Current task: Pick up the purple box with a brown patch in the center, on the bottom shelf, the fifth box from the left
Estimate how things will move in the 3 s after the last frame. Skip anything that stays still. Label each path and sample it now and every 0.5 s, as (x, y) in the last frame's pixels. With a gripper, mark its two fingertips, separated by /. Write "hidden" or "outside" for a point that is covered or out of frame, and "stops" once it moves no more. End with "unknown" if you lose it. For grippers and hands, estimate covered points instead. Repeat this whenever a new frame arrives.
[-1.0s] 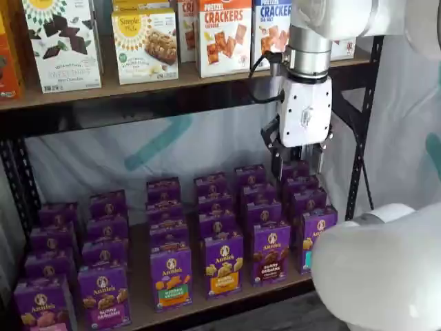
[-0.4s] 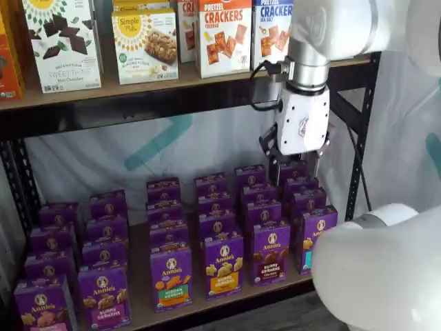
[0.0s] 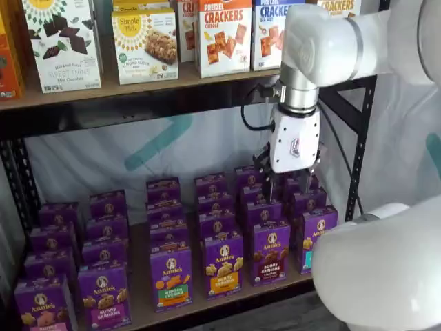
white two-finger robot gripper: (268, 202)/(307, 195) (258, 224)/(294, 218) (253, 240)/(288, 234) (252, 250)/(286, 244) (251, 260)/(285, 254) (250, 265)/(282, 259) (250, 265)/(280, 259)

